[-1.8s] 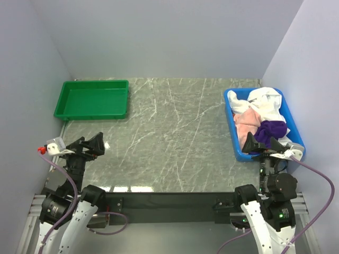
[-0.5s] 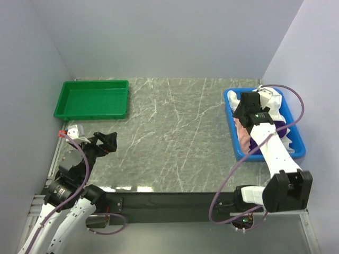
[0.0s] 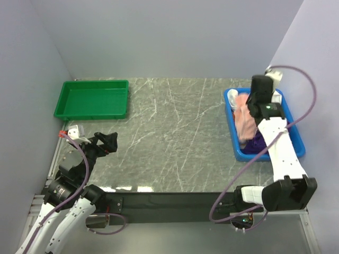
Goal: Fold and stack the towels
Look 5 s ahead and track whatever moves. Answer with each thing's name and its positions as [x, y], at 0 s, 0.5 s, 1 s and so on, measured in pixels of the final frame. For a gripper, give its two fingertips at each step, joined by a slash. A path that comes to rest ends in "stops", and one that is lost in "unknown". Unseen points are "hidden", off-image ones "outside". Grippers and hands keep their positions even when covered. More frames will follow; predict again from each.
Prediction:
pink towel: [246, 117] [204, 113] [177, 111] [174, 114] [172, 116] [171, 117] [170, 117] [171, 122] stops
robot's left gripper: [98, 136]/[116, 132] [100, 136]/[117, 132] [104, 136]/[121, 133] [132, 130]/[148, 129] [159, 133]/[171, 131] [166, 133]/[175, 132] [161, 116]/[161, 116] [149, 88]/[155, 89] [139, 104]/[155, 102] [138, 145]/[152, 142] [142, 150]/[154, 147]
robot's right gripper: [257, 100]/[257, 100] [237, 28]/[237, 28] [177, 116]/[191, 112] [195, 116]/[207, 119] [191, 121]/[201, 124] [187, 121]/[196, 124] [188, 125]/[190, 125] [191, 147]/[195, 148] [203, 135]/[214, 137] [205, 140]/[215, 142] [209, 143]/[209, 143]

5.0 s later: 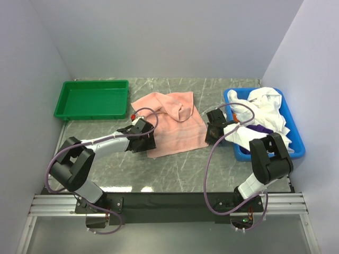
pink towel: [172, 123] [172, 123] [172, 123] [172, 113] [172, 95] [174, 84] [178, 97] [173, 104] [171, 111] [170, 117] [169, 124]
robot's left gripper: [142, 150]/[154, 147] [143, 154]/[153, 152] [149, 153]/[150, 153] [145, 139]/[145, 139] [130, 43]/[130, 43] [111, 45]/[111, 45] [95, 51]/[95, 51] [126, 22]/[126, 22] [138, 59]/[138, 59] [138, 68]/[138, 68] [138, 100]/[138, 100]
robot's right gripper: [209, 143]/[209, 143] [208, 143]/[208, 143] [207, 143]/[207, 143] [207, 130]/[207, 130] [226, 51]/[226, 51] [247, 55]/[247, 55] [276, 59]/[276, 59] [234, 14]/[234, 14] [205, 50]/[205, 50] [202, 67]/[202, 67] [203, 104]/[203, 104]

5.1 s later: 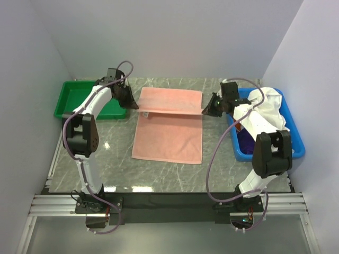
pink towel: [169, 126] [169, 130] [168, 132] [168, 130] [169, 129] [169, 134] [169, 136] [170, 130] [170, 125] [170, 126] [170, 128]
robot's left gripper: [137, 108]/[137, 108] [133, 119]/[133, 119] [134, 152]/[134, 152] [136, 149]/[136, 149] [136, 141]/[136, 141] [136, 153]/[136, 153] [137, 161]/[137, 161] [140, 153]/[140, 153] [139, 145]/[139, 145] [137, 137]/[137, 137] [138, 154]/[138, 154]
robot's right gripper: [204, 113]/[204, 113] [202, 123]/[202, 123] [201, 153]/[201, 153] [203, 149]/[203, 149] [205, 141]/[205, 141] [207, 153]/[207, 153] [206, 159]/[206, 159] [205, 153]/[205, 153] [204, 145]/[204, 145] [208, 138]/[208, 138] [206, 154]/[206, 154]

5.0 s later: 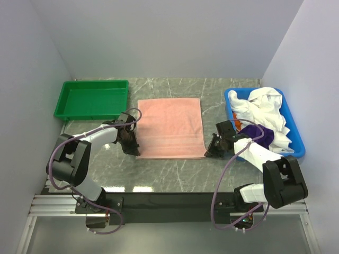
pink towel: [170, 129] [170, 129] [170, 130] [169, 131] [165, 134] [165, 134] [164, 135] [162, 138] stops
robot's left gripper: [138, 154]/[138, 154] [138, 151]/[138, 151] [136, 154]/[136, 154] [135, 156]/[137, 155] [121, 149]/[135, 144] [127, 155]/[132, 154] [128, 161]/[128, 160] [120, 168]/[132, 164] [129, 126]/[140, 121] [136, 116]/[143, 114] [139, 120]/[146, 117]
robot's right gripper: [206, 155]/[206, 155] [207, 153]/[207, 153] [205, 156]/[205, 156] [204, 159]/[206, 160] [202, 147]/[208, 150] [192, 155]/[195, 156] [194, 160]/[196, 161] [204, 156]/[207, 157] [190, 113]/[195, 116] [185, 109]/[188, 110] [193, 109]/[196, 111]

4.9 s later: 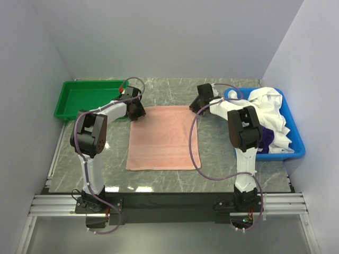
pink towel: [164, 139] [166, 140] [167, 140] [167, 140] [169, 146] [171, 149] stops
robot's left gripper: [138, 119]/[144, 116] [139, 124]/[149, 119] [128, 115]/[140, 113] [113, 116]/[130, 111] [110, 122]/[128, 118] [116, 121]/[133, 117] [123, 112]/[140, 113] [124, 112]/[140, 114] [125, 112]/[141, 114] [128, 115]/[143, 117] [131, 113]/[145, 117]
robot's right gripper: [191, 109]/[194, 111] [196, 103]/[201, 104] [182, 119]/[187, 118] [167, 154]/[175, 149] [175, 169]/[183, 165] [179, 146]/[187, 142] [190, 114]/[197, 110] [194, 114]/[199, 110] [194, 117]/[198, 114] [195, 116]/[196, 116] [199, 116]/[199, 116]

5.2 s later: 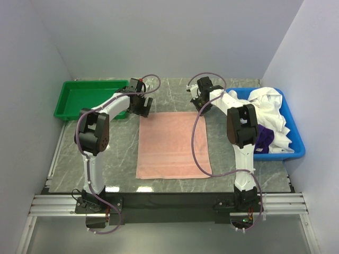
pink towel: [173, 146] [173, 146] [173, 146] [173, 146] [173, 143] [172, 137] [171, 132] [171, 128] [171, 132] [171, 138] [171, 143]
robot's left gripper: [133, 113]/[146, 117] [135, 111]/[146, 114] [139, 113]/[146, 115] [140, 114]/[147, 116] [145, 114]/[145, 114] [144, 109]/[144, 109] [141, 103]/[141, 103] [139, 98]/[139, 98] [136, 103]/[136, 103] [135, 117]/[135, 117] [135, 132]/[135, 132]
robot's right gripper: [201, 115]/[201, 115] [201, 115]/[201, 115] [201, 115]/[201, 115] [201, 115]/[201, 115] [201, 115]/[201, 115] [201, 108]/[201, 108] [200, 100]/[200, 100] [201, 96]/[201, 96] [202, 105]/[202, 105] [204, 117]/[204, 117] [205, 130]/[205, 130]

